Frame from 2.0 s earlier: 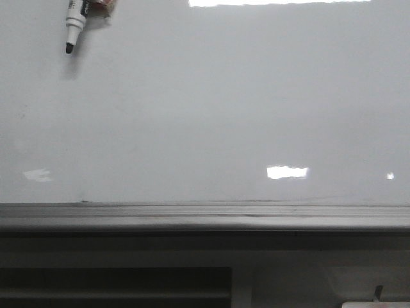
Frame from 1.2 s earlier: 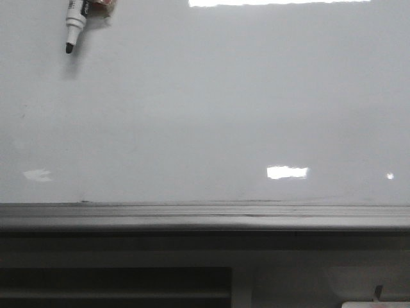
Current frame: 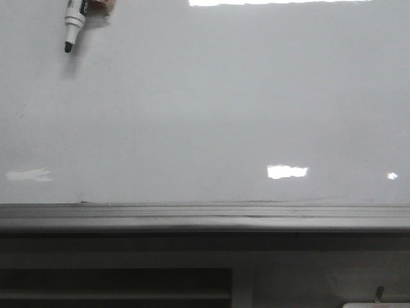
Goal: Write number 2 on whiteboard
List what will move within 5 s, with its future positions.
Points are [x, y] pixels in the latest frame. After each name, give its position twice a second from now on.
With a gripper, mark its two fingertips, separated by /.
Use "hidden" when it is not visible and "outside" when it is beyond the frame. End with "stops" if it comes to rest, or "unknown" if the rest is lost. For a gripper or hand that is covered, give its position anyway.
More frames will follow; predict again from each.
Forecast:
white marker with taped red magnet: [78, 18] [78, 18] [78, 18] [78, 18] [78, 18] [78, 18] [134, 39] [193, 49] [236, 38] [246, 24] [243, 20]
left gripper: outside outside outside [95, 2]/[49, 12] [105, 5]/[62, 13] [94, 14]/[78, 14] [131, 66]/[130, 42] [178, 94]/[186, 56] [227, 72]/[237, 35] [244, 39]/[253, 10] [239, 25]/[249, 7]

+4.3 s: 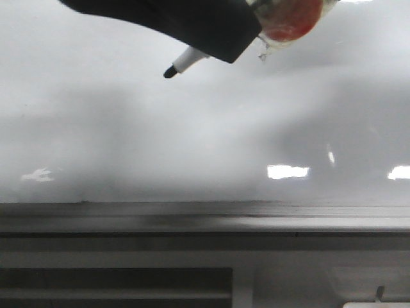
white marker with taped red magnet: [247, 26] [244, 22] [242, 18] [240, 16] hidden hidden hidden [330, 35] [330, 58] [349, 39] [254, 2]
left gripper: [247, 45]/[255, 12] [241, 31]/[251, 8] [235, 17]/[246, 5] [232, 9]/[243, 3] outside outside outside outside outside outside outside
right gripper: outside outside outside outside outside outside outside [367, 10]/[380, 20] [340, 30]/[357, 49] outside outside

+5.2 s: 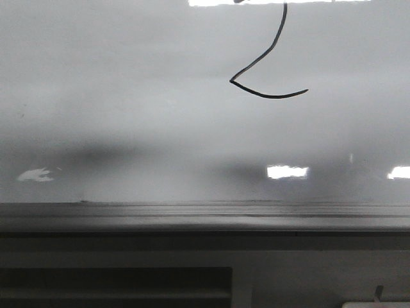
white marker with taped red magnet: [239, 1] [244, 6] [260, 10] [210, 10] [141, 15] [122, 26] [138, 36] stops
left gripper: outside outside [333, 6]/[283, 5] outside outside [139, 11]/[115, 14] [166, 22]/[129, 31] outside outside outside outside

